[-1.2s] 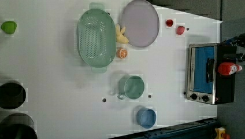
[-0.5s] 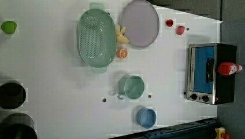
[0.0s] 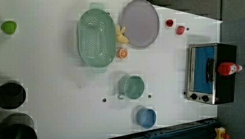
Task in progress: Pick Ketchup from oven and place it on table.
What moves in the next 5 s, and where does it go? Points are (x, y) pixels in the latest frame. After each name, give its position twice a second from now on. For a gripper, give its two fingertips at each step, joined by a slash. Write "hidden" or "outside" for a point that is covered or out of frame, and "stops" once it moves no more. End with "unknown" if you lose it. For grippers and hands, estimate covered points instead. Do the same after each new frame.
red ketchup bottle: (229, 69) (229, 69) (229, 69) (229, 68) (230, 67) (238, 68) (243, 62) (233, 53) (188, 66) (171, 73) (165, 75)
black robot gripper: outside outside outside (232, 60)/(235, 76) (232, 60)/(234, 74) outside outside (229, 44)/(238, 59) (178, 59)/(195, 70) (164, 68)/(176, 77) (159, 70)/(169, 79)

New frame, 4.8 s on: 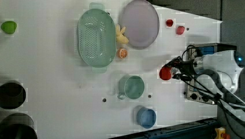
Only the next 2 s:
red ketchup bottle: (168, 73) (161, 77) stops
black robot gripper: (162, 68)/(173, 78) (155, 72)/(165, 81) (161, 63)/(171, 76) (199, 47)/(207, 64) (234, 49)/(241, 69)

